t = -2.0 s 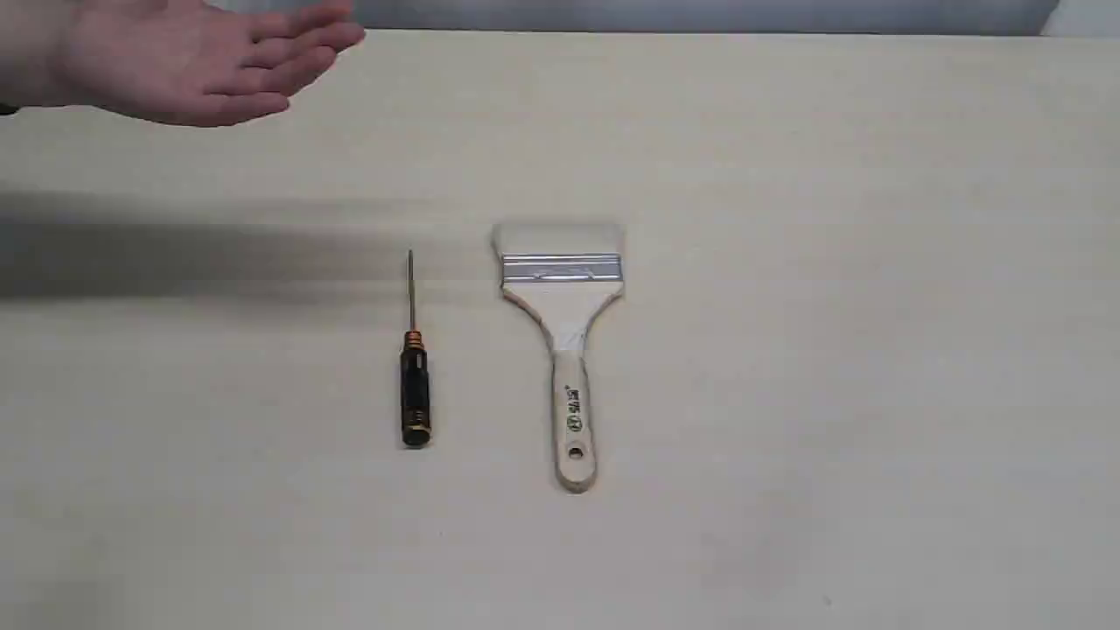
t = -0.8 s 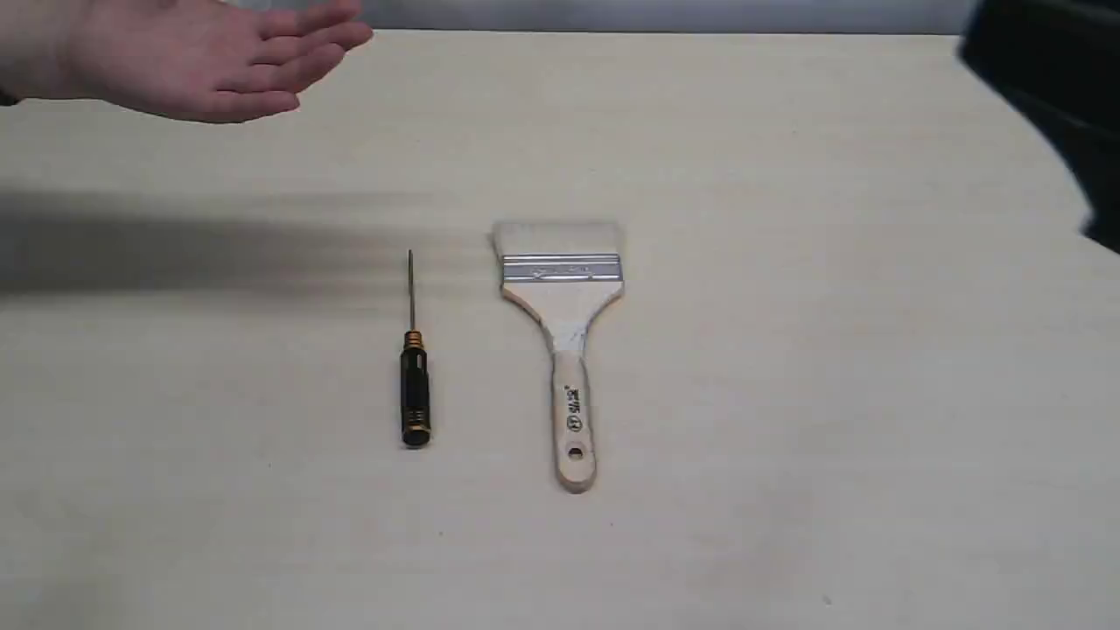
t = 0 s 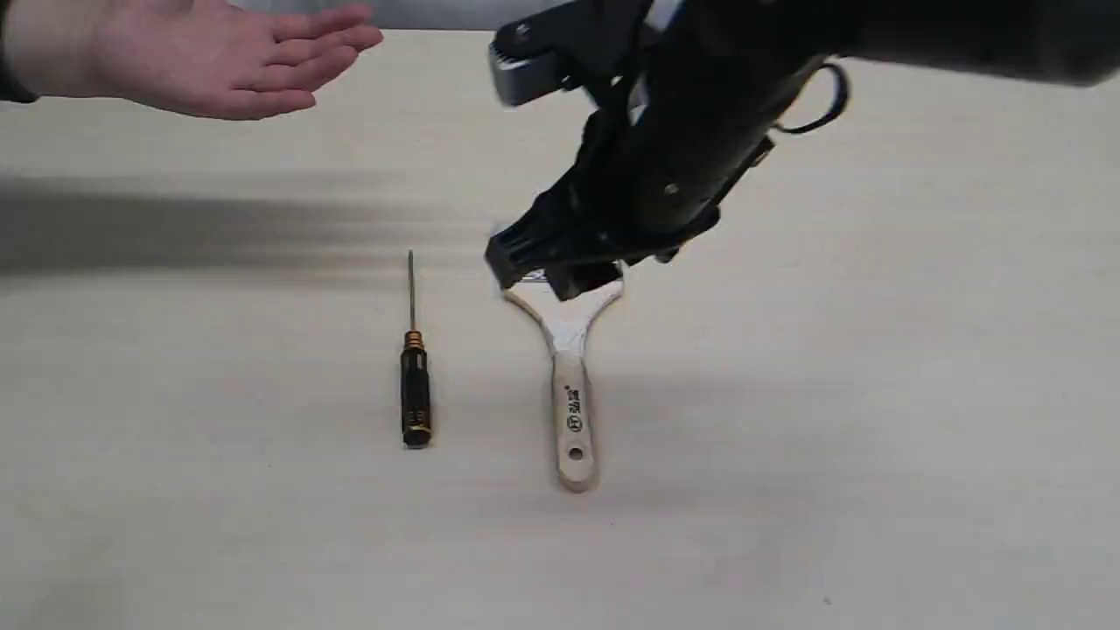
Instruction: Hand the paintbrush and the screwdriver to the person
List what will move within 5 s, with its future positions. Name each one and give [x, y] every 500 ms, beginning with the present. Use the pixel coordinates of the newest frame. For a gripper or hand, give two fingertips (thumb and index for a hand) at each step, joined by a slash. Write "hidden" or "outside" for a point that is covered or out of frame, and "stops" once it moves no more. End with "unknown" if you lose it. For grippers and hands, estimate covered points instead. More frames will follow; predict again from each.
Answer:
wooden-handled paintbrush: [565, 343] [565, 343] [558, 338] [544, 308] [458, 226] [305, 143] [111, 170] hidden hidden hidden hidden
black and gold screwdriver: [415, 357] [415, 357] [415, 357] [415, 357] [415, 357] [415, 357] [415, 357] [415, 357] [415, 357] [415, 357] [388, 343]
person's hand: [255, 0]/[371, 14] [263, 0]/[373, 49] [270, 3]/[370, 65] [267, 1]/[370, 60] [262, 10]/[369, 63] [269, 34]/[366, 103] [180, 62]/[198, 155] [50, 130]/[10, 216] [33, 122]/[30, 182] [203, 30]/[279, 50] [296, 8]/[366, 72]
robot's right gripper: [546, 293]/[614, 259] [528, 377]/[595, 354] [535, 371]/[601, 354] [546, 348]/[585, 338] [398, 143]/[449, 128] [217, 110]/[275, 90] [261, 88]/[340, 53] [373, 143]/[453, 103] [361, 323]/[427, 287] [377, 399]/[437, 365] [397, 396]/[423, 380]

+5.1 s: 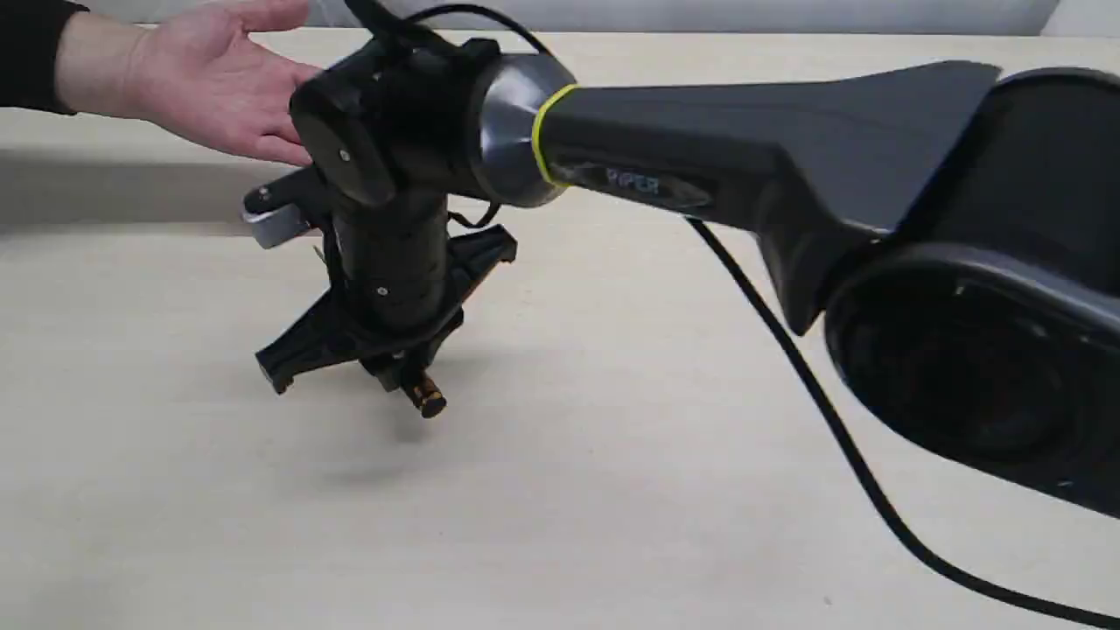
black and gold screwdriver: [381, 340] [212, 103] [208, 114] [207, 121] hidden hidden hidden hidden hidden hidden hidden
person's hand: [305, 11]/[367, 88] [289, 38]/[369, 142] [279, 41]/[347, 152] [273, 42]/[334, 157] outside outside outside outside outside outside outside
robot's right gripper: [385, 377]/[412, 361] [191, 131]/[230, 115] [212, 178]/[272, 147] outside outside outside outside outside outside outside outside

